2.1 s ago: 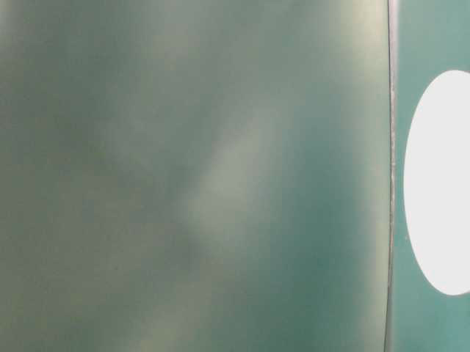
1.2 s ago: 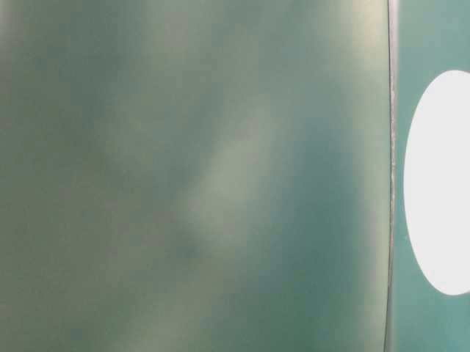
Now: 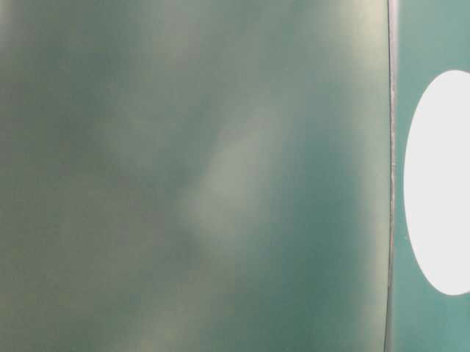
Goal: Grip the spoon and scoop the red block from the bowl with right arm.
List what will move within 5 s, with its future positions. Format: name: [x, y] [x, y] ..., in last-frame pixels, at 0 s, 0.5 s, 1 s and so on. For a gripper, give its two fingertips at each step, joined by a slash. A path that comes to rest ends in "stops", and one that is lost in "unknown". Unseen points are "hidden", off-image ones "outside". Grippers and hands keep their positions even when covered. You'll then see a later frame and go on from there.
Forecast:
red plastic spoon: hidden hidden hidden hidden [338, 67] [323, 126] [365, 144] [400, 121] [429, 118] [441, 131] [450, 125]
black robot gripper: outside outside outside outside [306, 40]/[317, 35] [299, 112]/[308, 102] [341, 138]/[349, 127] [388, 120]/[392, 110] [424, 121]/[428, 112] [436, 134]/[439, 126] [443, 127]/[446, 119]

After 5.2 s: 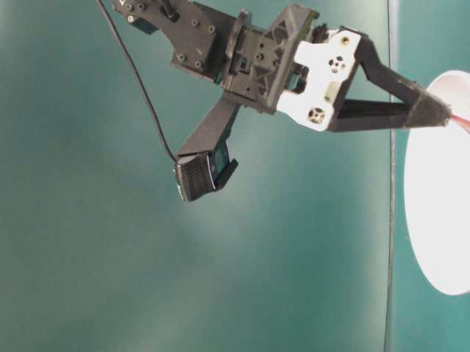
red plastic spoon: [454, 120] [440, 138] [424, 163] [415, 178] [399, 169] [354, 142] [320, 95] [272, 111] [251, 113] stops
small orange-red block: hidden hidden [463, 244] [452, 251] [423, 238] [364, 206] [325, 156] [274, 175] [255, 177] stops
black robot gripper: [447, 121]/[450, 113] [431, 138]/[434, 130] [415, 161]/[419, 152] [405, 176]/[410, 166] [385, 162]/[391, 152] [341, 128]/[349, 120] [309, 76]/[318, 70] [258, 93]/[268, 85] [237, 96]/[248, 88] stops

